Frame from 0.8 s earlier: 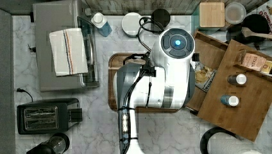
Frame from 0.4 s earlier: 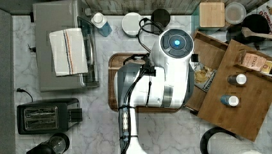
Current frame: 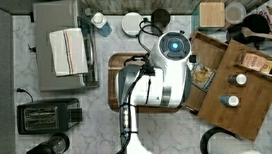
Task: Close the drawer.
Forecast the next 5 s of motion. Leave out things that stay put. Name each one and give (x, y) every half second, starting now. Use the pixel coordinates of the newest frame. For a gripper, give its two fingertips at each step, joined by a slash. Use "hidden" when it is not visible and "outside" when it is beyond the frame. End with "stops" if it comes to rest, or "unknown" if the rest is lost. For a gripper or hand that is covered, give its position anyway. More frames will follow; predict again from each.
wooden drawer: (204, 75) (204, 75) (204, 75) (204, 75) (204, 75) (204, 75) (204, 75) (205, 75) (210, 77) (221, 82) (229, 86)
gripper: (157, 71)/(154, 69) (158, 67)/(155, 64) (159, 72)/(156, 70) (158, 70)/(155, 68) (156, 58)/(153, 56) (160, 55)/(157, 53) (163, 57)/(160, 56) (166, 58)/(163, 56) (174, 62)/(171, 61) (188, 68)/(185, 67) (202, 74)/(199, 72)

